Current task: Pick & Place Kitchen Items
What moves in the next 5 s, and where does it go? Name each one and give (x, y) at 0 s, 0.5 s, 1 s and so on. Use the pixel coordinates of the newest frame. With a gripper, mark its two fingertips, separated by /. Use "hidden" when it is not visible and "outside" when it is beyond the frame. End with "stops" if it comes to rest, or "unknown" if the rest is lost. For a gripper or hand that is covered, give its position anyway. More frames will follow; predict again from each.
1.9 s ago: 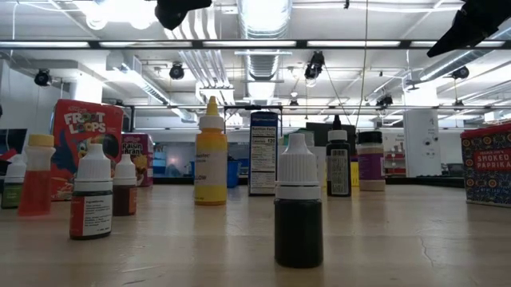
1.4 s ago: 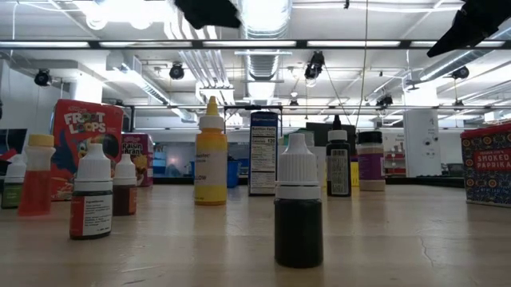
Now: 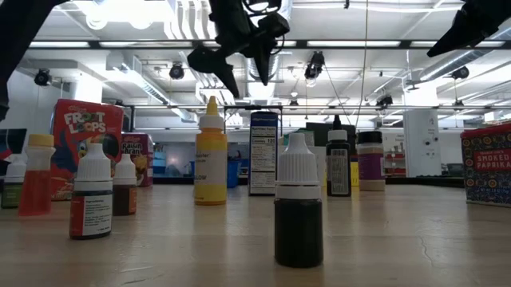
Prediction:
blue cereal box: (263, 154) (263, 154) (263, 154) (263, 154) (259, 153) (258, 154) (258, 154) (256, 154) (254, 138) (253, 118) (252, 99)
robot's left gripper: (237, 98)/(265, 86) (247, 109)/(276, 97) (239, 113)/(270, 104) (246, 119)/(278, 109) (241, 136)/(274, 129) (239, 159)/(273, 151) (245, 160)/(277, 152) (250, 159)/(270, 154) (244, 135)/(260, 129) (257, 101)/(268, 94) (253, 101)/(259, 97)

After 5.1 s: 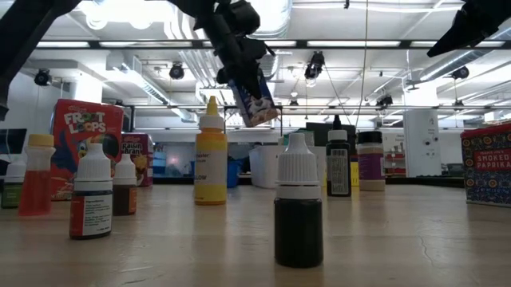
blue cereal box: (252, 95) (252, 110) (257, 131) (255, 140) (251, 143) (251, 150) (252, 157) stops
white perforated basket: (287, 167) (287, 167) (287, 167) (277, 167) (271, 167) (269, 167) stops
green cereal box: (298, 157) (298, 157) (298, 157) (288, 157) (283, 157) (281, 157) stops
robot's left gripper: (255, 100)/(261, 97) (255, 114)/(260, 112) (260, 131)/(264, 131) (255, 138)/(257, 139) (252, 140)/(254, 141) (254, 154)/(256, 155) (254, 153)/(256, 155) (253, 153)/(256, 155) (247, 112)/(251, 112) (202, 75)/(205, 72) (158, 91)/(153, 93)

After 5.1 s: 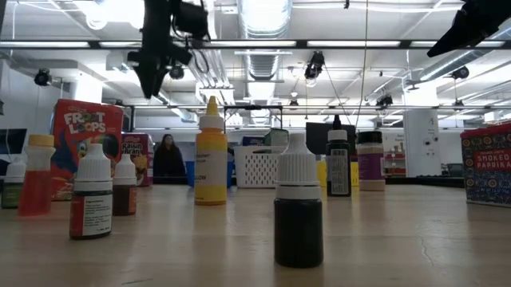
purple Raisin Bran box: (135, 160) (135, 160) (135, 160) (135, 160) (136, 157) (142, 142) (149, 128) (166, 116) (197, 108) (229, 100) (245, 94)
robot's left gripper: (153, 98)/(146, 101) (140, 122)/(134, 124) (144, 126)/(139, 128) (145, 142)/(140, 144) (139, 153)/(133, 155) (127, 164)/(120, 164) (133, 142)/(130, 142) (177, 107)/(177, 103) (230, 84)/(230, 81) (242, 97)/(242, 95) (245, 103)/(245, 101)

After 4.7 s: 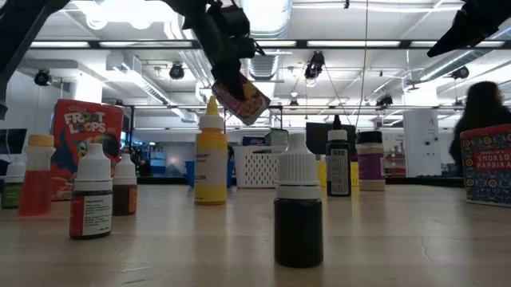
purple Raisin Bran box: (241, 97) (247, 93) (252, 88) (253, 82) (243, 113) (246, 138) (248, 151) (245, 155) (248, 158) stops
white perforated basket: (267, 167) (267, 167) (267, 167) (267, 167) (267, 167) (265, 167) (262, 167) (257, 166) stops
robot's left gripper: (243, 101)/(244, 99) (246, 103)/(246, 101) (254, 94)/(255, 92) (253, 85)/(254, 84) (244, 111)/(244, 111) (249, 140)/(248, 141) (248, 154)/(247, 156) (247, 153)/(245, 156) (246, 144)/(244, 148) (239, 107)/(238, 109) (206, 53)/(211, 47)

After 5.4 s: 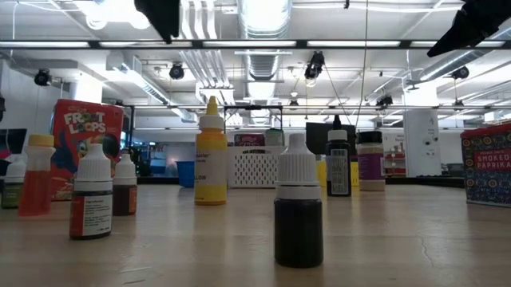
red Froot Loops box: (85, 150) (85, 150) (85, 150) (85, 150) (86, 150) (94, 151) (114, 180) (117, 184) stops
robot's left gripper: (166, 44)/(174, 38) (134, 47)/(143, 40) (99, 64)/(107, 59) (82, 84)/(89, 79) (80, 99)/(86, 97) (87, 119)/(94, 121) (97, 110)/(103, 108) (119, 110)/(101, 105) (127, 127)/(89, 132) (123, 137)/(73, 137) (134, 136)/(83, 136)

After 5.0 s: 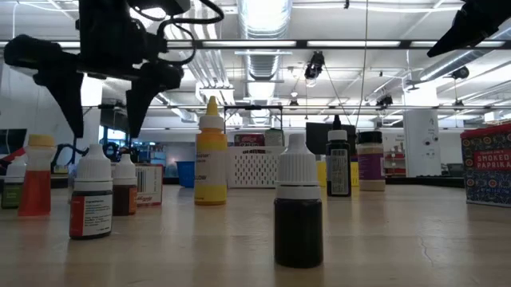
robot's left gripper: (134, 136)/(83, 136) (129, 135)/(89, 134) (149, 130)/(116, 136) (148, 130)/(107, 133) (140, 134)/(71, 134) (137, 144)/(66, 142) (135, 147)/(65, 148) (131, 160)/(59, 161) (136, 165)/(65, 170) (132, 174)/(60, 180) (136, 192)/(65, 198)

